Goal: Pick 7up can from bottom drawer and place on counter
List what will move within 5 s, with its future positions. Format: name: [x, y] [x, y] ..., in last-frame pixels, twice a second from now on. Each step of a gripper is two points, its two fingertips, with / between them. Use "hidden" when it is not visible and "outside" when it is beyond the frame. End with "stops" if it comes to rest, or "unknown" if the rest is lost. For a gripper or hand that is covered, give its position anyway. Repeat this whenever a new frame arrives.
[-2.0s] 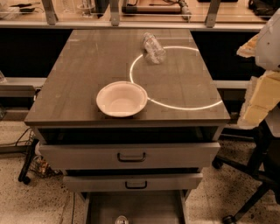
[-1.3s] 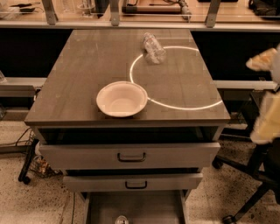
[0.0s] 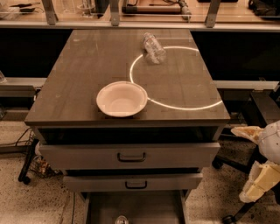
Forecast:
7up can: [122, 222] [122, 222] [122, 222] [122, 221] [122, 213] stops
white bowl: [122, 99] [122, 99] [122, 99] [122, 97] [122, 88] stops
robot gripper: [233, 130]/[244, 199] [221, 147]/[232, 214] [212, 162]/[224, 222] [207, 172]/[220, 222] [207, 173]/[220, 222] [195, 177]/[206, 222] [190, 179]/[202, 222] [181, 179]/[191, 222] [171, 179]/[175, 222] [166, 180]/[170, 222] [159, 184]/[162, 222]

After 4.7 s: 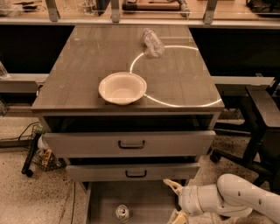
robot gripper: [164, 180]/[169, 222] [157, 186]/[158, 222] [149, 190]/[148, 222] [142, 192]/[139, 222] [137, 193]/[133, 222] [138, 193]/[131, 222] [136, 194]/[128, 222] [131, 196]/[123, 222] [127, 199]/[120, 222] [121, 205]/[115, 222] [122, 206]/[115, 222]

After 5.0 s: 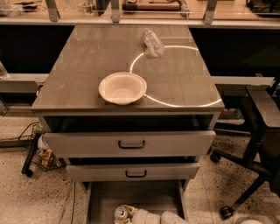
7up can: [122, 215] [132, 215] [148, 214] [163, 211] [171, 206] [183, 200] [200, 191] [211, 183] [216, 175] [222, 167] [229, 150]
robot gripper: [122, 206]/[115, 222] [132, 205]/[126, 222] [147, 203]/[142, 222] [162, 199]/[157, 219] [169, 194]/[164, 214] [183, 187]/[177, 209] [200, 179]/[192, 202] [211, 170]/[203, 194] [217, 162]/[208, 187] [223, 154]/[213, 179] [231, 136]/[219, 163]

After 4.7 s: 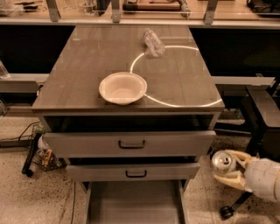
7up can: [224, 165] [232, 144] [241, 123] [245, 104] [227, 92] [200, 89] [185, 85] [176, 81] stops
robot gripper: [225, 151]/[214, 176] [234, 129]/[221, 156] [242, 107]/[227, 135] [247, 87]/[229, 117] [232, 77]/[213, 107] [205, 74]/[189, 101] [188, 72]/[175, 96] [178, 69]/[166, 91] [175, 69]/[163, 90] [175, 69]/[163, 91] [176, 70]/[163, 93]

